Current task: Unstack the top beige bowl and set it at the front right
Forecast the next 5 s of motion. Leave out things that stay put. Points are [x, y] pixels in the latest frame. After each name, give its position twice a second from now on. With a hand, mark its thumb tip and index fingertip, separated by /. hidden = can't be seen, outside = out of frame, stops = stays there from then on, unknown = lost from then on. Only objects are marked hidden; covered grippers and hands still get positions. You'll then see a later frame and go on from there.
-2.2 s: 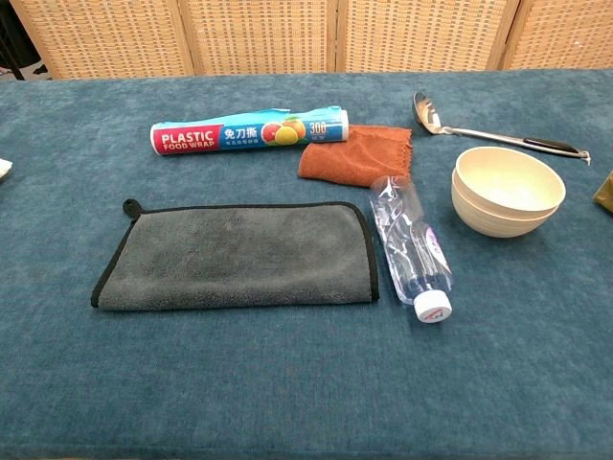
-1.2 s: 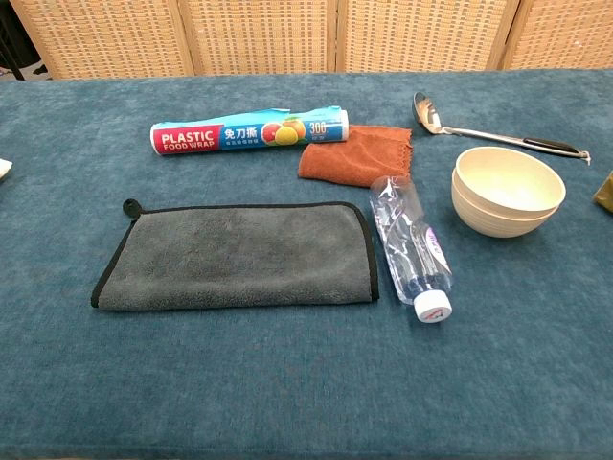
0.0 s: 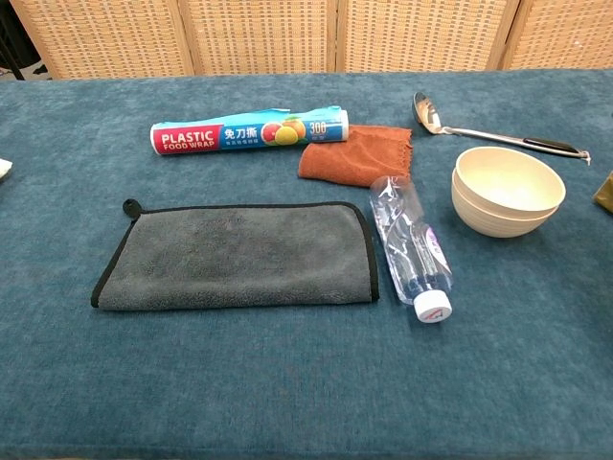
black and white robot hand: outside [609, 235]/[570, 180] [576, 228]/[541, 175] [562, 228]/[532, 177] [560, 234]/[533, 186] [551, 231]/[527, 185] [546, 226]/[526, 185] [545, 221]/[530, 188] [546, 219]/[536, 193] [549, 216]/[541, 195] [553, 211]/[546, 196]

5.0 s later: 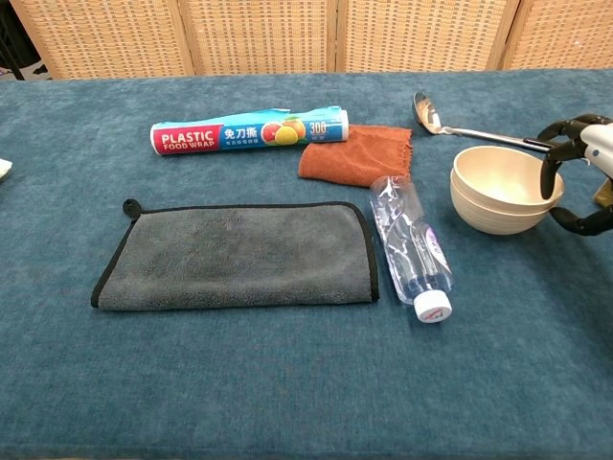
beige bowl: [508, 185] [512, 186] [524, 180] [535, 168] [543, 138] [570, 98] [611, 87] hidden hidden hidden hidden
beige bowl: [504, 193] [508, 194] [515, 189] [518, 182] [507, 190] stops
black and white robot hand: [553, 211]/[546, 196] [556, 210]/[556, 199] [560, 206]/[561, 195] [563, 187]/[563, 174] [577, 157]/[577, 144] [610, 116]/[610, 103] outside outside outside outside outside

